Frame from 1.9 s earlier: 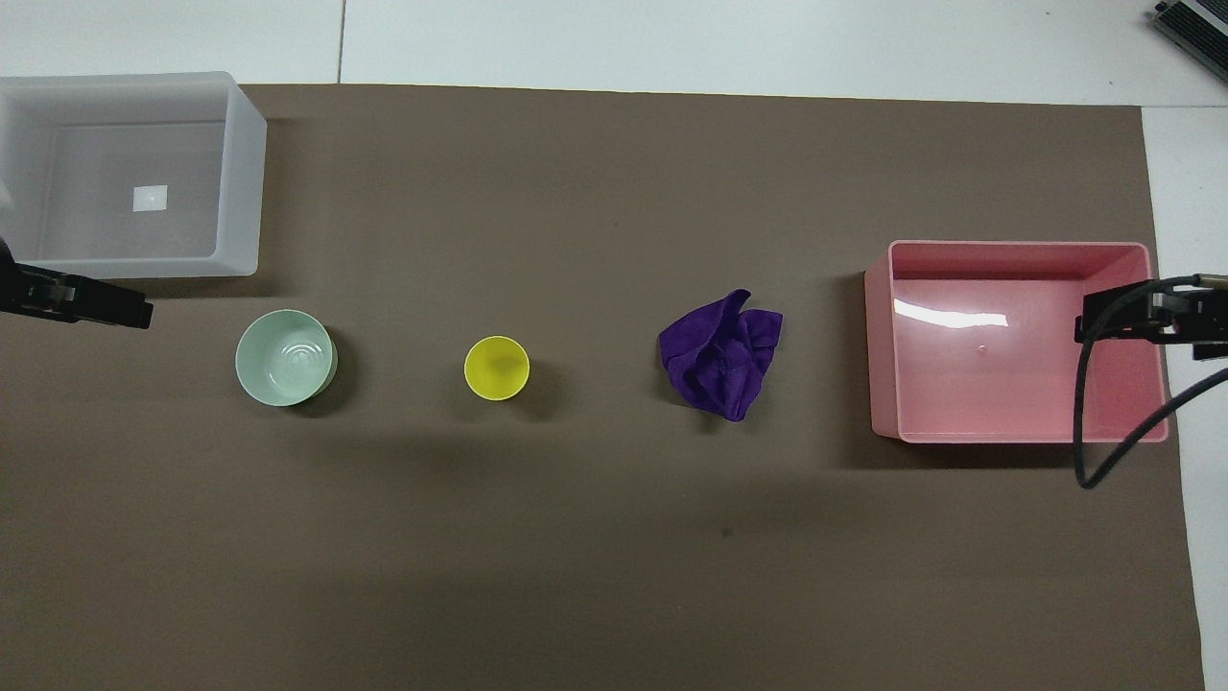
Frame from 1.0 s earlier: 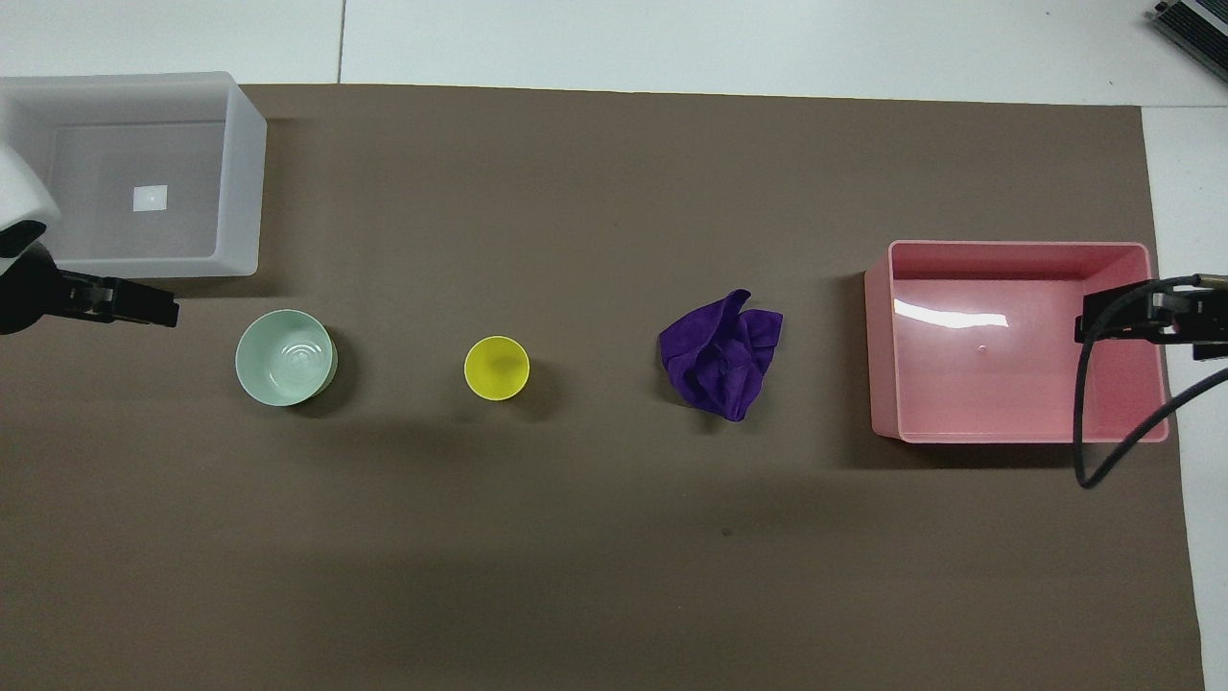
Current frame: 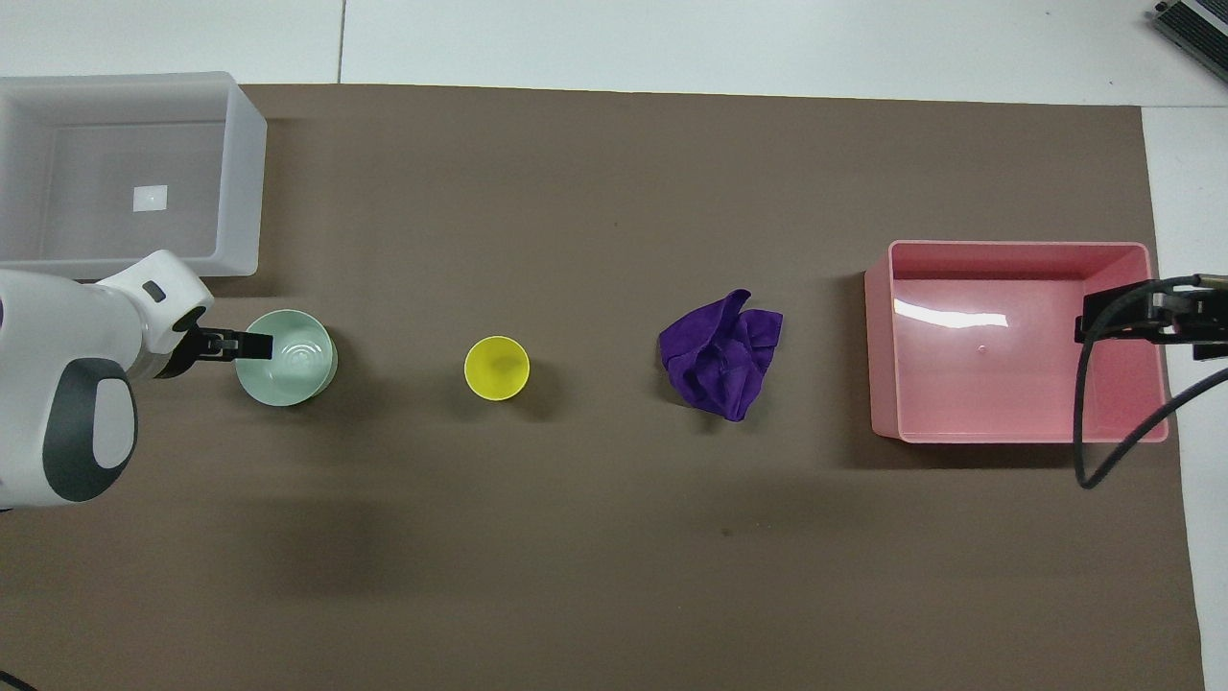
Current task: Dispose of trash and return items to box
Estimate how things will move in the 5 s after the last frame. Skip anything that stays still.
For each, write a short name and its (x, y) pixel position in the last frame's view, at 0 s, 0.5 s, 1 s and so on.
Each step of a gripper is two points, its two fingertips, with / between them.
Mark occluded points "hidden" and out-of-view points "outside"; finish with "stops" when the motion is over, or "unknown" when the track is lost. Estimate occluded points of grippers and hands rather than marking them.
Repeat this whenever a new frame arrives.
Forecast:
pale green bowl: (286, 357) (290, 357) (281, 348) (233, 314) (162, 251) (123, 192) (143, 180) (163, 188) stops
crumpled purple cloth: (719, 355) (719, 355) (719, 355) (719, 355) (719, 355) (724, 354) (760, 340) (852, 312) (988, 295) (1022, 318) (989, 350)
robot's left gripper: (262, 345)/(189, 343) (270, 351)/(222, 354) (248, 348)/(246, 348) (177, 316)/(174, 316) (98, 245)/(96, 246) (60, 188)/(58, 188) (95, 179)/(93, 179) (117, 190)/(107, 192) (129, 158)/(60, 167) (240, 234)/(159, 234) (418, 324)/(343, 322)
robot's right gripper: (1196, 345)/(1085, 330) (1134, 321)/(1031, 314) (935, 291)/(846, 288) (782, 293)/(708, 295) (751, 332)/(685, 341) (736, 344)/(697, 349) (739, 341)/(734, 342) (845, 300)/(839, 300) (1011, 288)/(1004, 289) (1023, 313)/(1017, 314) (1002, 341)/(984, 342)

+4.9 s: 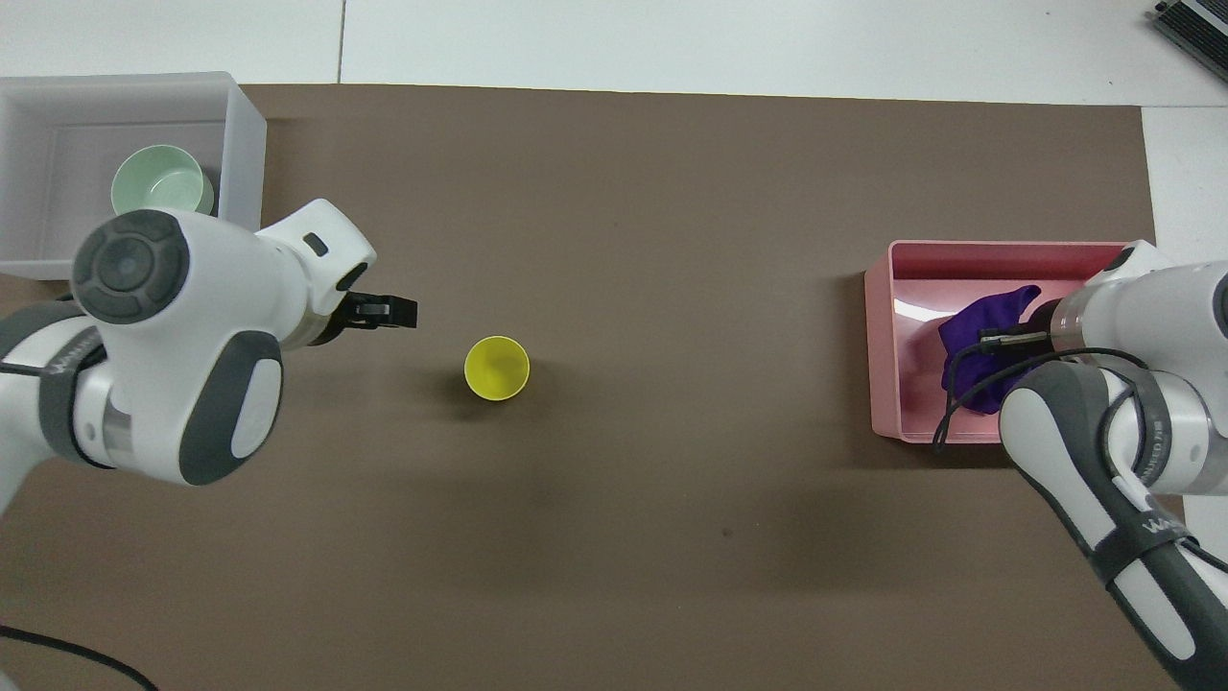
yellow cup: (497, 367) (497, 367) (483, 353) (440, 318) (286, 237) (163, 184) (147, 183) (157, 190) stops
crumpled purple cloth: (994, 349) (964, 355) stops
robot's left gripper: (394, 313)/(317, 311) (492, 355)/(422, 355) (480, 362)/(457, 362) (416, 318)/(414, 318) (204, 214)/(201, 214) (103, 174)/(100, 174) (109, 184)/(107, 185) (139, 187)/(119, 189) (166, 161)/(87, 162) (171, 199)/(75, 189) (126, 265)/(20, 254)
robot's right gripper: (999, 341)/(989, 342) (1004, 315)/(933, 312) (1102, 292)/(1002, 279) (1175, 312)/(1065, 297) (1181, 309)/(1070, 301) (1187, 315)/(1075, 308) (1186, 316)/(1073, 309) stops

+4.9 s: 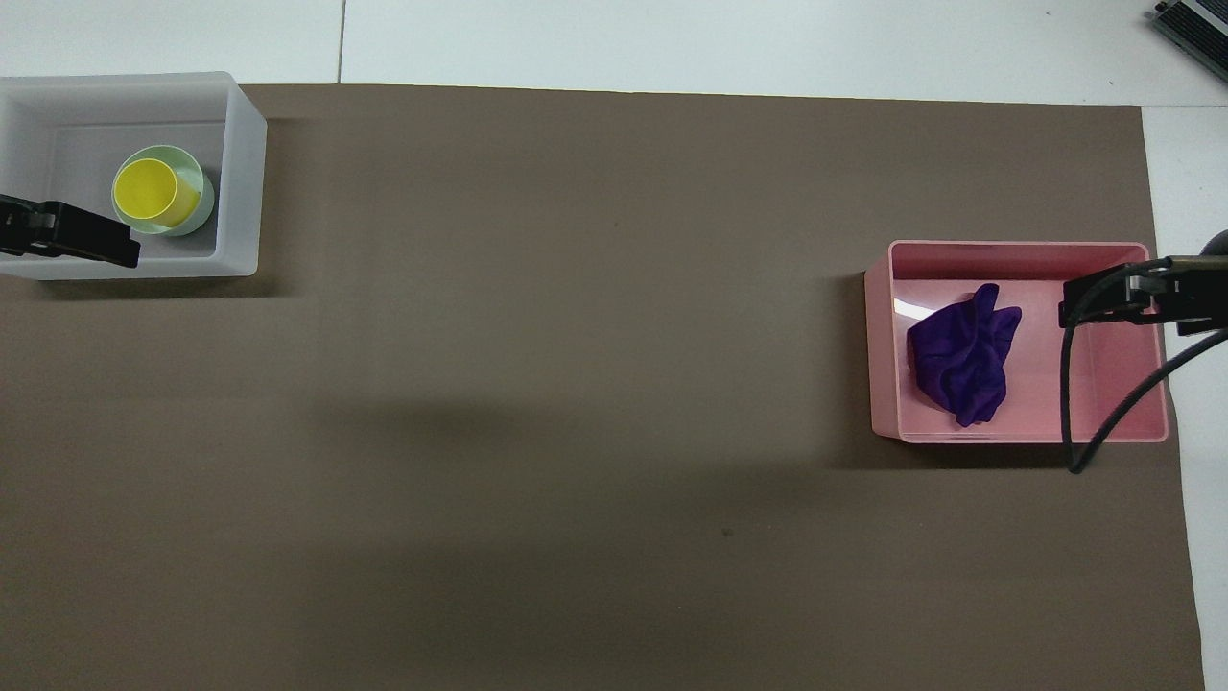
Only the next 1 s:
robot's left gripper: (126, 254)/(19, 243) (139, 307)/(34, 295) (137, 322)/(33, 312)

